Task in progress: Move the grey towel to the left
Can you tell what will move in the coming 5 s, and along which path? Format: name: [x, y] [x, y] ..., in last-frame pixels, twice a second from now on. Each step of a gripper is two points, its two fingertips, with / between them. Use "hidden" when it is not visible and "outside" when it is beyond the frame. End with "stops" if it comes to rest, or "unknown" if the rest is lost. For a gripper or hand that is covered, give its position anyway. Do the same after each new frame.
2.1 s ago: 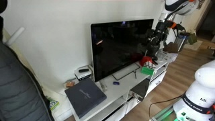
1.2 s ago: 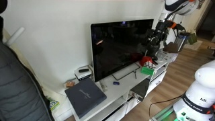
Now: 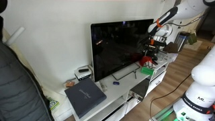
gripper: [153, 56]/[145, 54] [153, 60]/[145, 57] [153, 61]/[145, 58] [156, 64]/[149, 61] [157, 65]/[150, 62] [154, 65]/[147, 63] [151, 68]/[145, 65] [150, 68]/[146, 67] [148, 67]/[147, 67] [150, 66]/[149, 66] [151, 61]/[151, 61]

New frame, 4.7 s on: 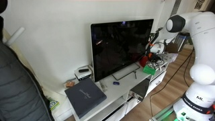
grey striped towel: [152, 65] [152, 64] [153, 62] [153, 60] [153, 57] [153, 55] [147, 56] [145, 58] [146, 58] [143, 59] [138, 60]
gripper: [151, 64]/[151, 64] [151, 60]/[150, 60] [153, 58]/[153, 58] [157, 53]/[156, 52] [157, 45]/[157, 45] [160, 41]/[160, 40] [155, 40]/[155, 39] [150, 40]/[150, 39] [150, 40]/[150, 39] [147, 42]/[146, 42] [141, 43]/[140, 43]

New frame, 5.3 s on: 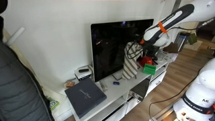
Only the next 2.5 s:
grey striped towel: [131, 60] [129, 63] [127, 69] [126, 74] stops
gripper: [134, 43]/[134, 42] [131, 45]/[131, 44] [131, 51]/[130, 50] [133, 53]/[129, 50] [137, 54]/[129, 51] [145, 52]/[138, 52]

